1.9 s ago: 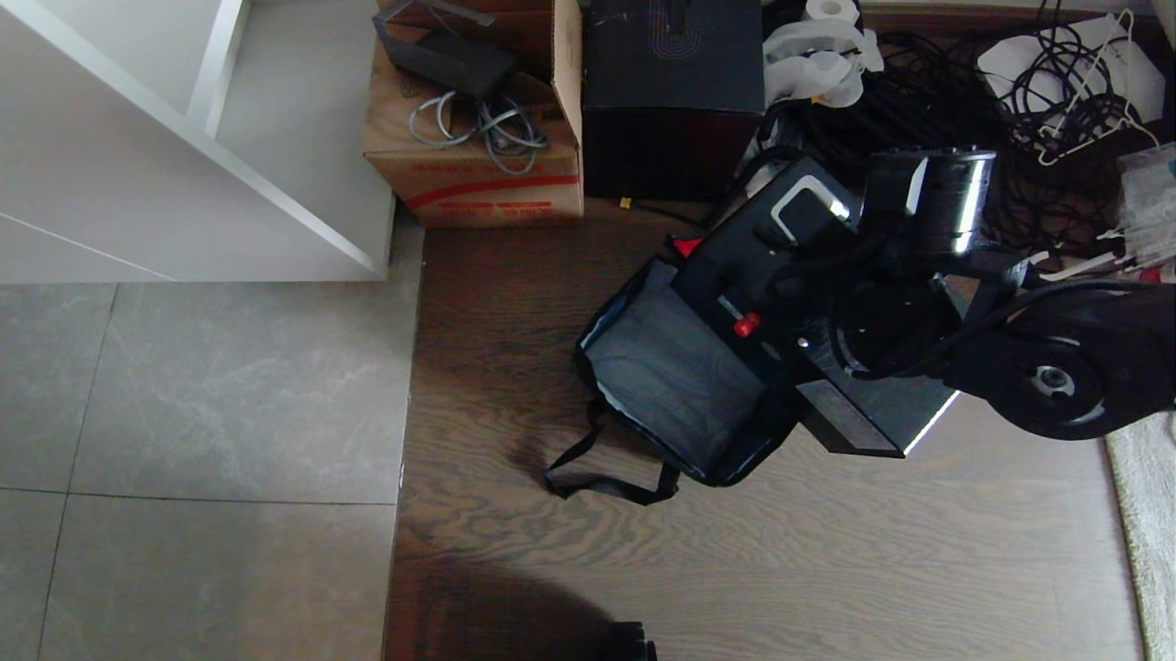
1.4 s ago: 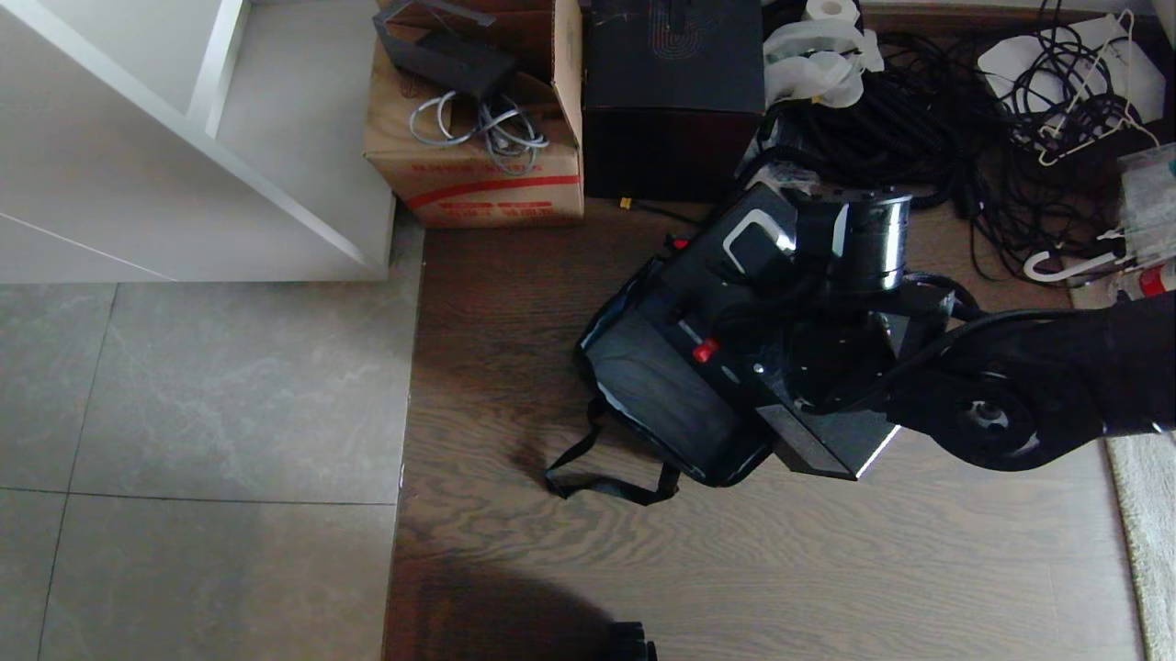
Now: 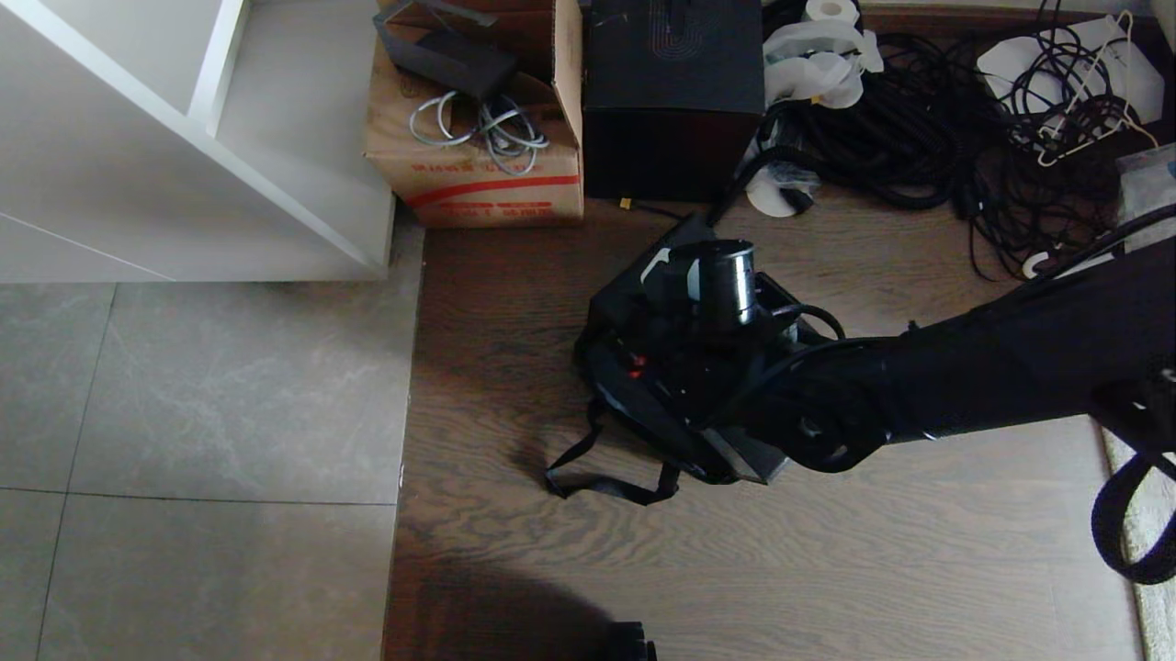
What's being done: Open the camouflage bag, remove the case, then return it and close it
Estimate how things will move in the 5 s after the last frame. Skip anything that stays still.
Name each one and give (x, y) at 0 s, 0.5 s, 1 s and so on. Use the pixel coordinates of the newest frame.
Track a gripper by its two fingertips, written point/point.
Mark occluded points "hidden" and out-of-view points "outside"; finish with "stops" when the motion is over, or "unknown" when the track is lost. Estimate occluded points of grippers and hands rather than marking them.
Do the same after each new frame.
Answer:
black case with handle: (700, 354) (701, 362) (702, 367) (691, 373) (682, 368) (675, 369) (674, 379) (674, 389) (676, 395) stops
camouflage bag with red lining: (693, 365) (693, 365) (693, 365) (693, 365) (693, 365) (690, 369) (689, 376) (687, 382) stops
robot's right gripper: (748, 299)/(755, 291) (749, 306)/(756, 298) (753, 314)/(760, 306) (738, 323)/(744, 315) (725, 315)/(731, 308) (714, 321)/(720, 314) (707, 340)/(712, 334) (702, 355)/(708, 349) (699, 367)/(706, 359) (663, 405)/(691, 369) (673, 407)/(715, 356)

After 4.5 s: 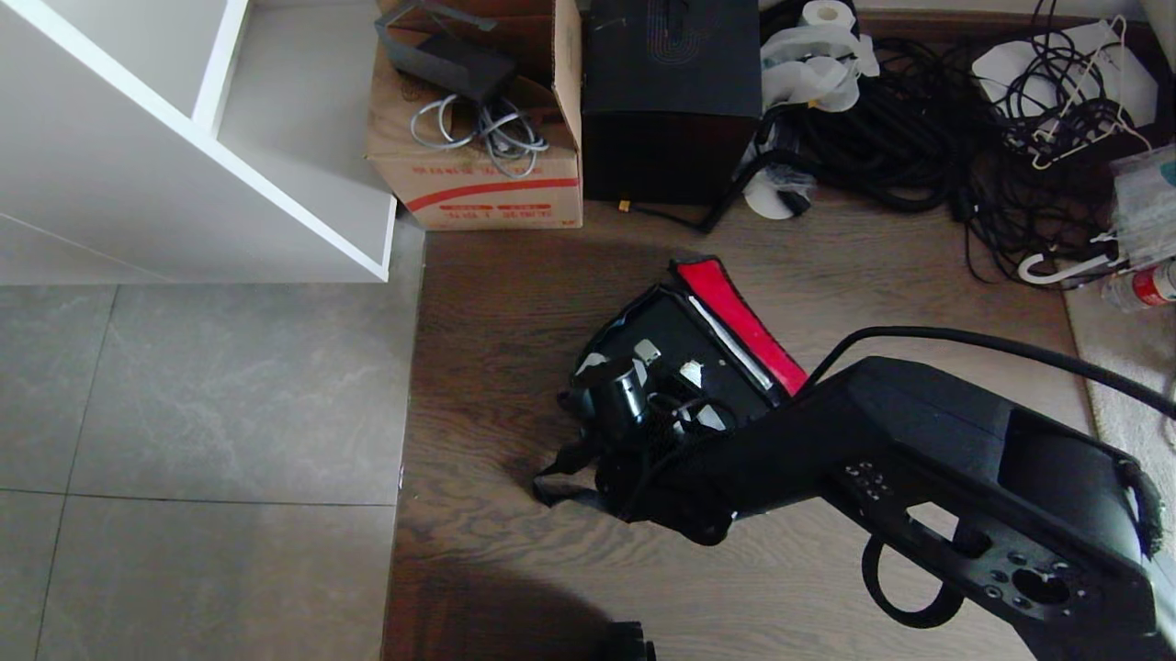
robot's right gripper: (661, 407)/(690, 370) (679, 405)/(719, 356) (819, 365)/(821, 363) (811, 462)/(812, 461) (755, 486)/(755, 486) (720, 434)/(721, 435) (690, 437)/(691, 438) (654, 440)/(655, 440) (592, 438)/(625, 433) (583, 470)/(635, 454) (581, 457)/(642, 438)

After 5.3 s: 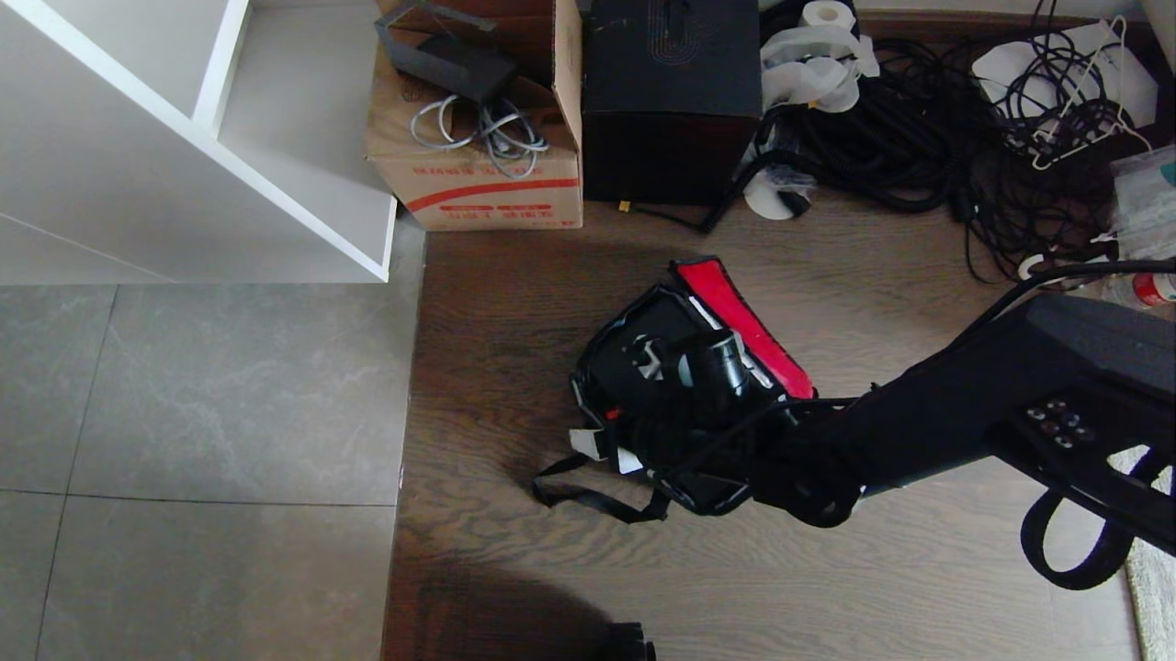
black case with handle: (680, 398) (680, 398) (680, 398) (681, 396) (688, 382) (693, 373) stops
camouflage bag with red lining: (691, 389) (691, 389) (691, 389) (692, 387) (698, 371) (702, 361) stops
robot's right gripper: (571, 446)/(634, 426) (569, 447)/(632, 426) (575, 451)/(639, 430) (575, 447)/(640, 425) (575, 446)/(639, 424) (573, 441)/(638, 419) (573, 441)/(638, 419) (565, 415)/(631, 396) (548, 444)/(612, 406) (549, 444)/(612, 397) (569, 470)/(628, 416)

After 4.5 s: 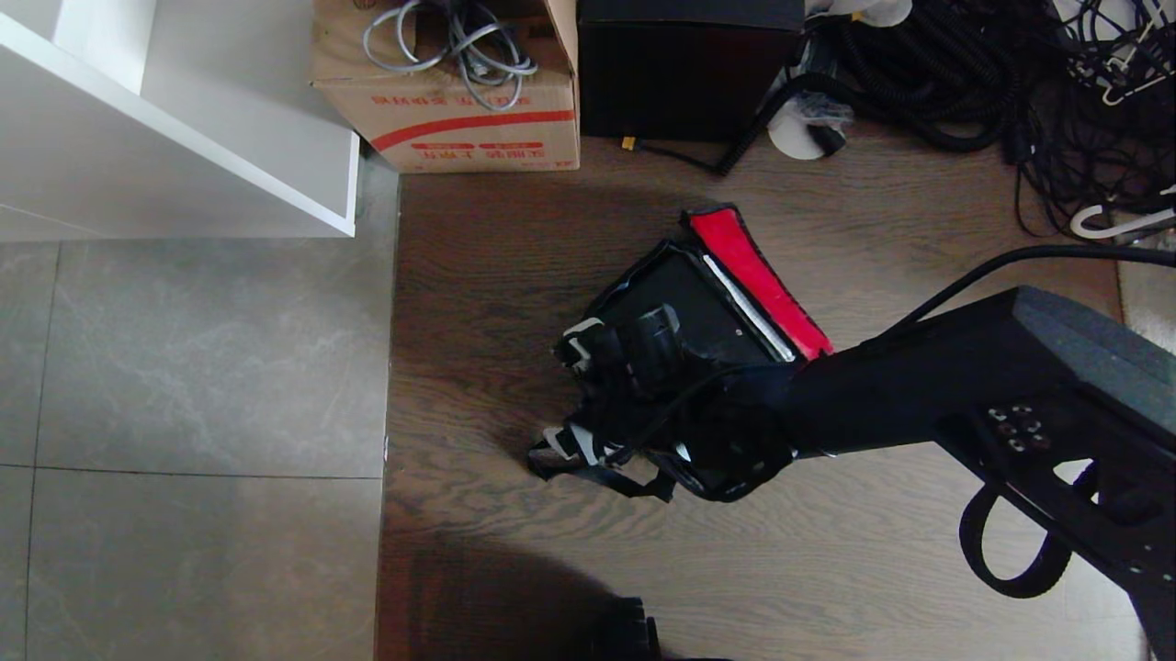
robot's right gripper: (547, 444)/(610, 398) (568, 466)/(627, 412) (555, 474)/(613, 420) (551, 467)/(606, 413) (531, 461)/(586, 409) (503, 437)/(574, 401) (540, 413)/(626, 396) (705, 370)/(786, 391) (837, 347)/(894, 412) (842, 359)/(888, 427) (810, 335)/(843, 401)

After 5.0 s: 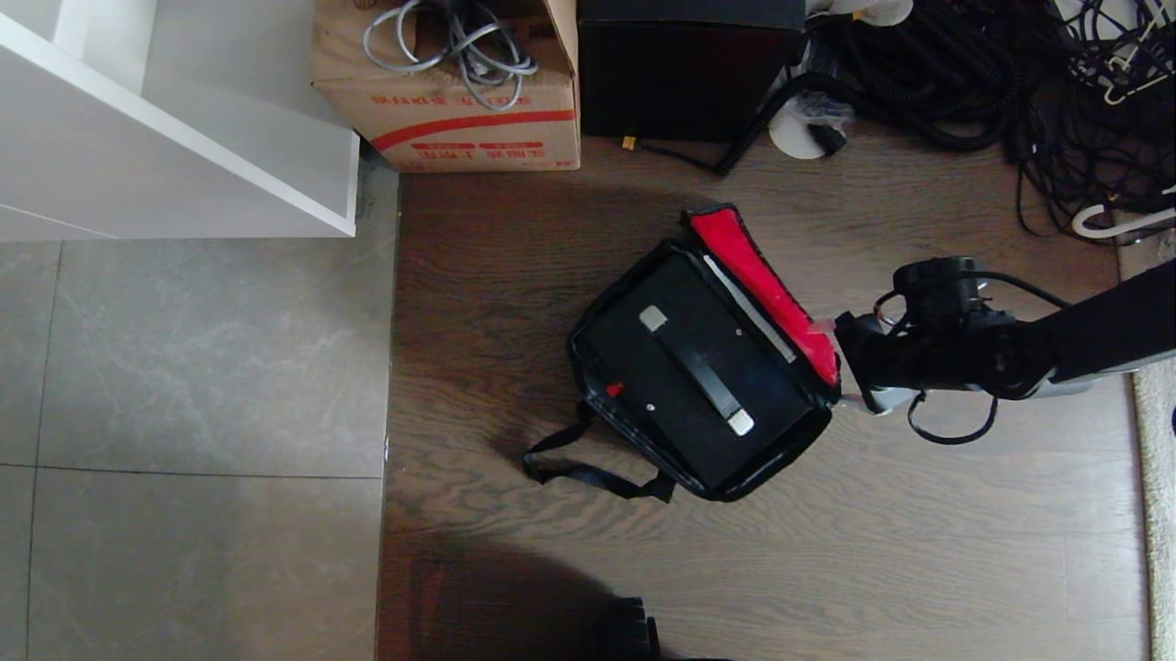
robot's right gripper: (810, 335)/(843, 401) (795, 335)/(830, 397) (802, 338)/(832, 388) (812, 361)/(813, 363) (835, 369)/(837, 370) (797, 372)/(821, 372) (739, 400)/(790, 395) (730, 447)/(797, 445) (721, 520)/(802, 536) (816, 452)/(857, 460) (1009, 517)/(1011, 517)

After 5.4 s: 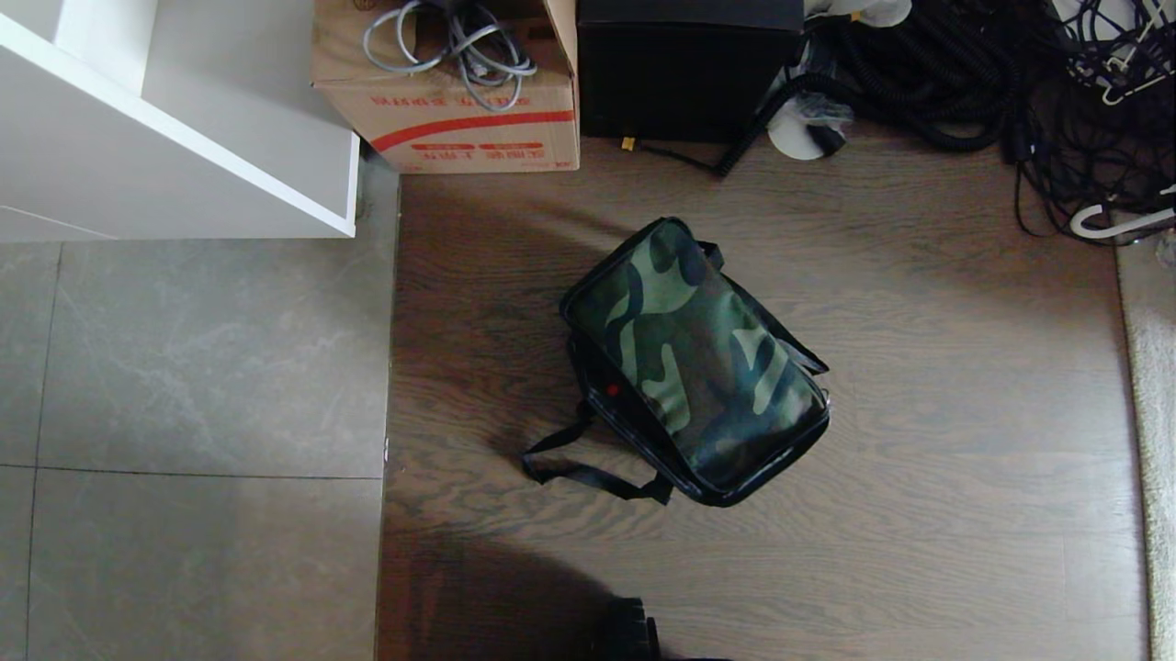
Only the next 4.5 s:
black case with handle: (693, 373) (693, 373) (693, 373) (694, 393) (695, 416) (694, 420) (693, 424) (687, 442) (681, 459) (678, 474)
camouflage bag with red lining: (695, 364) (695, 364) (695, 364) (695, 385) (696, 409) (696, 414) (695, 419) (689, 436) (684, 455) (682, 470)

